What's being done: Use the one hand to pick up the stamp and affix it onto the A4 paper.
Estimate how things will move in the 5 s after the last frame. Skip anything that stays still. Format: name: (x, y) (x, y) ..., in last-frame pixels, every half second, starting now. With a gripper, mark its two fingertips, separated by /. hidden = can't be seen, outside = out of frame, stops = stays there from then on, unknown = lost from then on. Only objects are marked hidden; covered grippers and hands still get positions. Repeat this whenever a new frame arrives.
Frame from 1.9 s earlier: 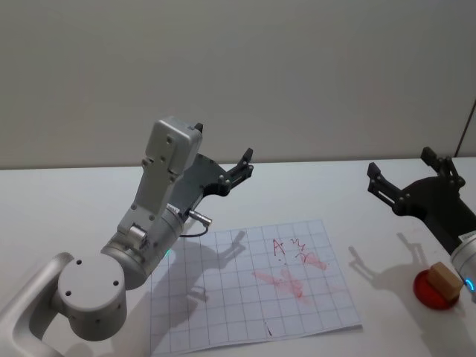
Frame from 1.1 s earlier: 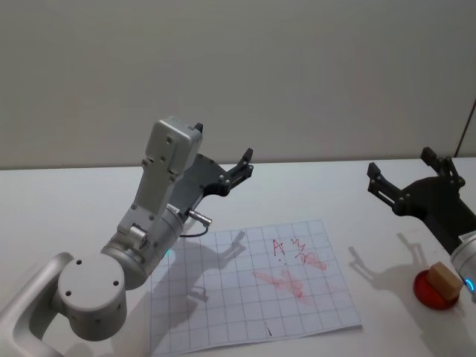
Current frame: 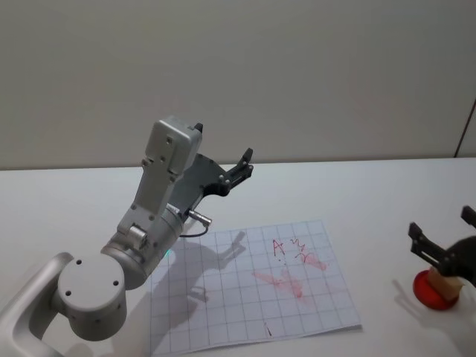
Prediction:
wooden block stamp: (445, 280) (445, 280) (445, 280) (445, 280) (445, 280) (446, 277) (428, 253) (379, 234) (327, 241) (311, 267) (304, 277)
robot's right gripper: (415, 232)/(465, 215) (433, 261)/outside (439, 286)/outside (429, 287)/(475, 268) (433, 281)/(460, 270) (441, 278)/(452, 274) (425, 254)/(435, 250) (372, 222)/(382, 216) (317, 245)/(325, 239) (299, 278)/(307, 270) (298, 282)/(305, 275)

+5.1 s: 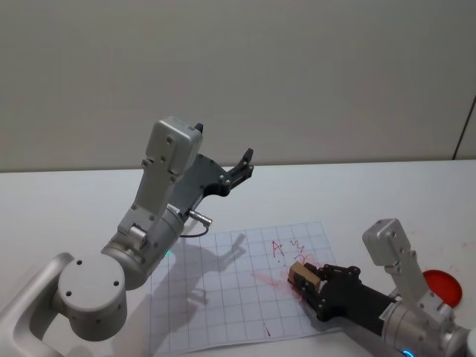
wooden block stamp: (304, 277) (303, 232) (355, 188) (385, 211) (416, 235) (446, 258) (441, 261) (431, 264) (427, 266) stops
robot's right gripper: (297, 280)/(304, 273) (299, 230)/(307, 223) (354, 188)/(364, 182) (425, 208)/(436, 203) (440, 235)/(450, 231) (440, 259)/(451, 254) (437, 262)/(447, 258) (423, 263)/(432, 259) (420, 267)/(429, 263) (417, 268)/(433, 261) (408, 271)/(443, 257)

